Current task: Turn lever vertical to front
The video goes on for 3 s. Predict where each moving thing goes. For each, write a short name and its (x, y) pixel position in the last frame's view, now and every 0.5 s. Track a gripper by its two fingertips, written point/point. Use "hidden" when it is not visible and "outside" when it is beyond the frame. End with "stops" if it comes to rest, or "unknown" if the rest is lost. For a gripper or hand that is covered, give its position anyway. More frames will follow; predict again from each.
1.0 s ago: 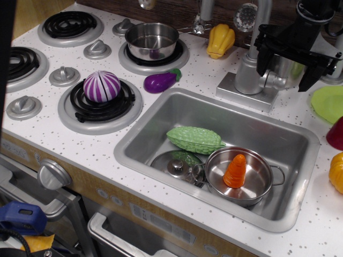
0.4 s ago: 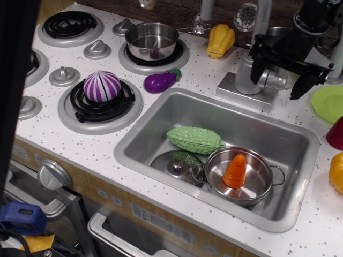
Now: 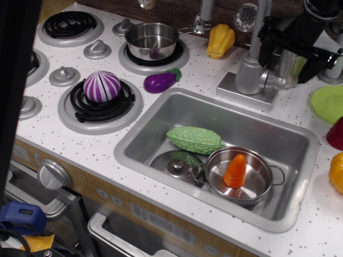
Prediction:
silver faucet lever: (282, 70) (283, 69) (284, 67) (283, 69) (281, 74) (279, 79) (278, 84)
black gripper: (262, 66)/(300, 83) (265, 64)/(302, 80) (270, 60)/(305, 75) (276, 61)/(295, 69) (271, 69)/(292, 77) (268, 80)/(289, 86) (265, 92)/(286, 95)

